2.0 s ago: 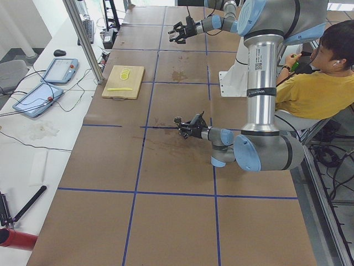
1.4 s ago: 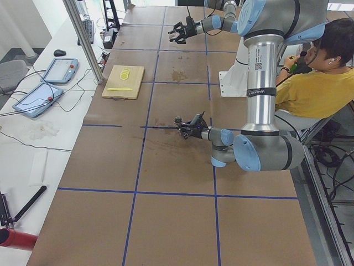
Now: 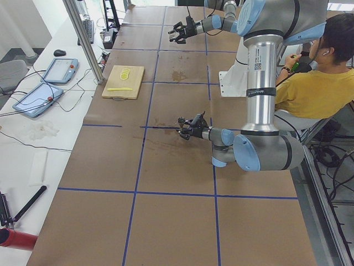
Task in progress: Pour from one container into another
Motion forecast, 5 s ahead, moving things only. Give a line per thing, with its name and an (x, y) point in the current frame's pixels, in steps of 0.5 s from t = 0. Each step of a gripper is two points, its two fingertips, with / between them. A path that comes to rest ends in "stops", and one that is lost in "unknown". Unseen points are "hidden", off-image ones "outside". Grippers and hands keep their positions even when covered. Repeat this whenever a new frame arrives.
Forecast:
robot's left gripper: (177, 130)/(182, 123) (176, 130)/(184, 120) (174, 127)/(182, 116) (173, 123)/(181, 111) (165, 119)/(175, 109) (144, 125)/(157, 118) (123, 136)/(137, 132) (104, 157)/(118, 150) (94, 182)/(108, 171) (131, 201)/(139, 182) (151, 199)/(154, 179)

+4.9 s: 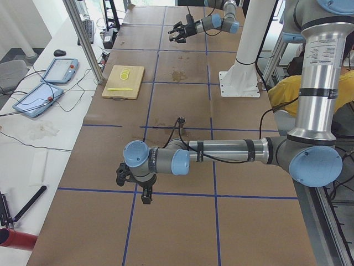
clear glass cup: (174, 36) (174, 36) (175, 36) (176, 36) (178, 38) (180, 40) (182, 43) (183, 44) stops
robot's left gripper: (150, 200)/(153, 180) (157, 195)/(160, 176) (157, 195)/(160, 176) (156, 194)/(159, 175) (155, 193)/(158, 174) stops
robot's right gripper: (168, 39)/(167, 33) (169, 38)/(167, 32) (170, 37)/(169, 32) (172, 39)/(171, 35) (174, 42)/(173, 38) (175, 45)/(175, 42) (177, 48)/(177, 44) (179, 49)/(179, 46) stops

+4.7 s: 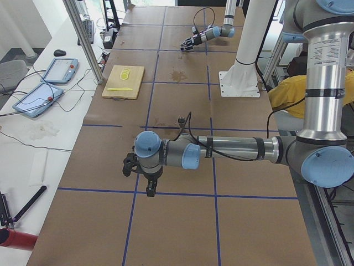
robot's right gripper: (180, 50)/(179, 46) (181, 50)/(180, 45) (181, 49)/(180, 44) (180, 46)/(179, 40) (179, 43)/(179, 38) (172, 39)/(171, 34) (164, 30)/(163, 24) (170, 16)/(168, 11) (182, 5)/(181, 1) (188, 4)/outside (188, 4)/(187, 0)

